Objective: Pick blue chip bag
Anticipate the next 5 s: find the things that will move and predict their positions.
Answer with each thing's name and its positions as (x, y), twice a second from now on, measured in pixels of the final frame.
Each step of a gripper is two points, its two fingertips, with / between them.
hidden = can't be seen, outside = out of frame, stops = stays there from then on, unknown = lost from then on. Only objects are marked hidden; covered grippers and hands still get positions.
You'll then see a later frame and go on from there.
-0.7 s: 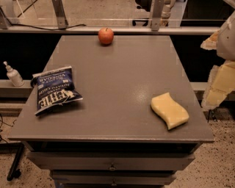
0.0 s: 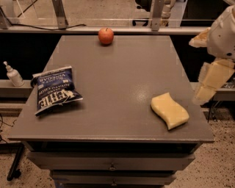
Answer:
blue chip bag: (56, 90) (56, 90) (56, 90) (56, 90) (56, 90) (56, 90) (56, 90) (55, 90) (54, 90) (53, 90) (50, 87)
robot gripper: (189, 44)/(196, 103) (148, 35)/(160, 89) (134, 32)/(149, 85) (119, 30)/(132, 84) (106, 34)/(115, 83) (94, 40)/(101, 85) (84, 49)/(89, 91) (71, 53)/(79, 96) (63, 57)/(74, 102) (57, 63)/(71, 107) (54, 71)/(66, 109)

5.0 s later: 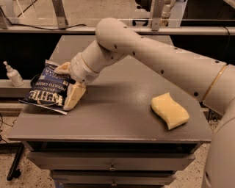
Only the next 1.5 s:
blue chip bag: (50, 87) (48, 81) (52, 75) (58, 69)
robot gripper: (54, 71)/(66, 109) (56, 74)/(62, 94) (60, 69)/(63, 80) (66, 61)/(68, 66)

